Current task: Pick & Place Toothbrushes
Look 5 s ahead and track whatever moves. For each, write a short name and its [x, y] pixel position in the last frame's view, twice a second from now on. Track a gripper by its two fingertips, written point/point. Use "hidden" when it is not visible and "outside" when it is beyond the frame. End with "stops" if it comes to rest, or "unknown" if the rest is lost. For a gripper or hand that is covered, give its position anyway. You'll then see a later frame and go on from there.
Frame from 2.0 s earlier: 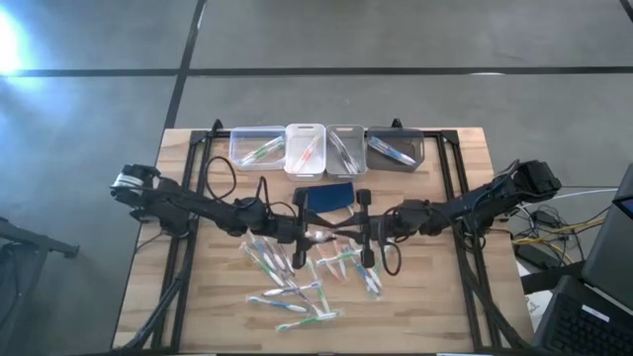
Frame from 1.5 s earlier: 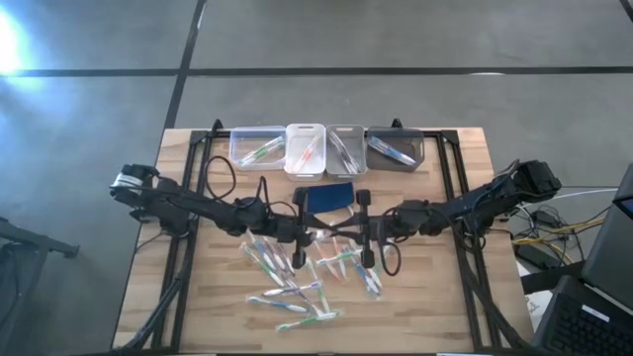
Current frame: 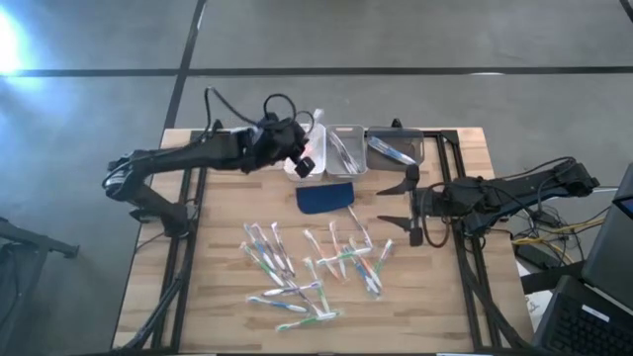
wrapped orange toothbrush: [307, 136] [305, 129] [307, 127] [308, 128] [308, 134] [307, 141] [307, 145] [307, 149] stops
robot's left gripper: [305, 136]/[307, 138] [301, 130]/[303, 132] [306, 129]/[307, 130] [305, 135]/[306, 136] [299, 144]/[301, 145] [299, 148]/[301, 149] [299, 151]/[301, 152] [300, 157]/[301, 158] [301, 154]/[304, 157] [297, 148]/[302, 153] [293, 145]/[299, 150]
robot's right gripper: [377, 216]/[376, 195] [372, 220]/[371, 195] [377, 221]/[376, 193] [390, 219]/[389, 193] stops

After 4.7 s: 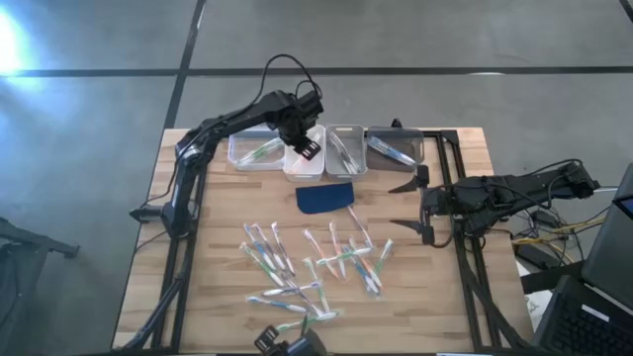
robot's left gripper: [295, 145]/[301, 150] [292, 149]/[298, 154] [288, 169]/[292, 176] [283, 210]/[284, 220] [257, 238]/[257, 248] [264, 259]/[259, 266] [270, 268]/[265, 274] stops

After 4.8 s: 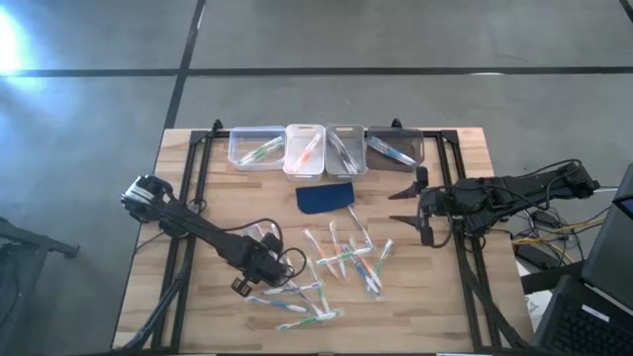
wrapped green toothbrush: hidden hidden hidden hidden hidden [287, 243] [321, 230] [336, 232] stops
wrapped blue and white toothbrush: [292, 288] [292, 286] [293, 285] [300, 282] [308, 278] [314, 276] stops
robot's left gripper: [267, 267]/[262, 273] [267, 268]/[264, 272] [265, 267]/[264, 268] [254, 261]/[253, 262] [254, 259]/[254, 260] [278, 233]/[277, 233] [325, 227]/[324, 227] [339, 225]/[338, 225] stops
robot's right gripper: [389, 216]/[388, 200] [389, 218]/[388, 199] [389, 220]/[388, 197] [389, 222]/[388, 195] [389, 221]/[388, 196] [388, 219]/[387, 198] [387, 215]/[386, 198] [370, 235]/[367, 221] [352, 240]/[350, 227] [341, 244]/[339, 235] [341, 244]/[340, 237]

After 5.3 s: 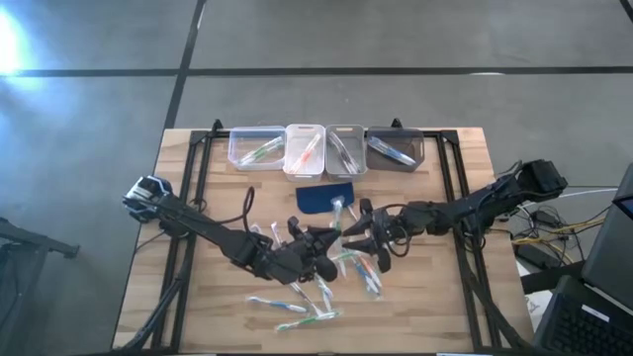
wrapped green toothbrush: [338, 236] [338, 235] [338, 235] [339, 235] [340, 232] [342, 232] [344, 233] [344, 232] [344, 228] [346, 224] [347, 223]
robot's left gripper: [340, 230]/[339, 228] [341, 229]/[339, 228] [341, 229]/[339, 228] [340, 230]/[338, 228] [335, 221]/[331, 221] [292, 201]/[291, 207] [303, 229]/[304, 237] [302, 219]/[304, 227] [323, 219]/[324, 228] [331, 216]/[332, 232] [337, 218]/[337, 235]
robot's right gripper: [342, 244]/[339, 235] [340, 241]/[338, 228] [330, 243]/[329, 234] [329, 240]/[329, 239] [334, 237]/[334, 236] [338, 238]/[338, 237] [338, 237]/[337, 236] [338, 237]/[337, 236] [337, 227]/[337, 226] [342, 224]/[342, 223] [342, 224]/[342, 223]

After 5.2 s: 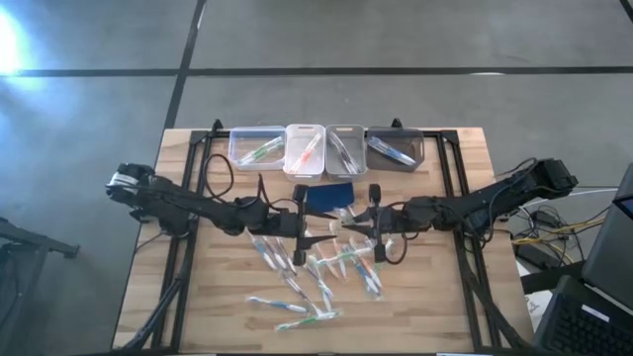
wrapped green toothbrush: [347, 223] [347, 223] [347, 223] [347, 224] [346, 224] [343, 223] [338, 220] [333, 217] [318, 204] [288, 177] [257, 151]
robot's left gripper: [338, 217]/[337, 234] [339, 209]/[340, 226] [353, 210]/[353, 227] [353, 215]/[353, 222] [353, 218]/[353, 220] [353, 219]/[353, 221] [353, 222]/[353, 224] [348, 222]/[348, 224] [330, 188]/[331, 190] [297, 154]/[298, 156] [259, 140]/[260, 141]
robot's right gripper: [342, 224]/[342, 223] [341, 226]/[341, 224] [341, 226]/[341, 225] [341, 226]/[341, 225] [341, 226]/[341, 225] [342, 233]/[342, 221] [364, 233]/[363, 216] [371, 235]/[370, 216] stops

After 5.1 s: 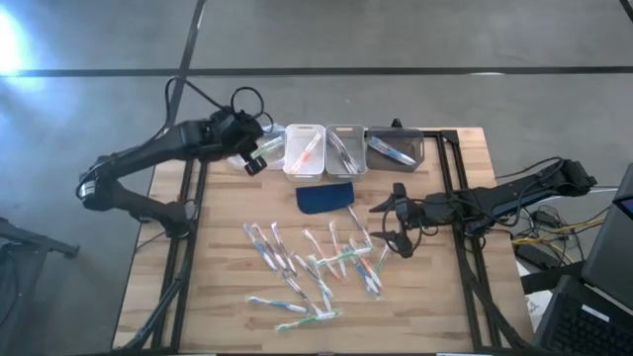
robot's left gripper: [254, 136]/[255, 138] [248, 132]/[249, 134] [251, 135]/[252, 137] [253, 136]/[254, 137] [258, 137]/[259, 139] [262, 140]/[263, 141] [257, 138]/[258, 140] [262, 144]/[263, 145] [261, 147]/[262, 148] stops

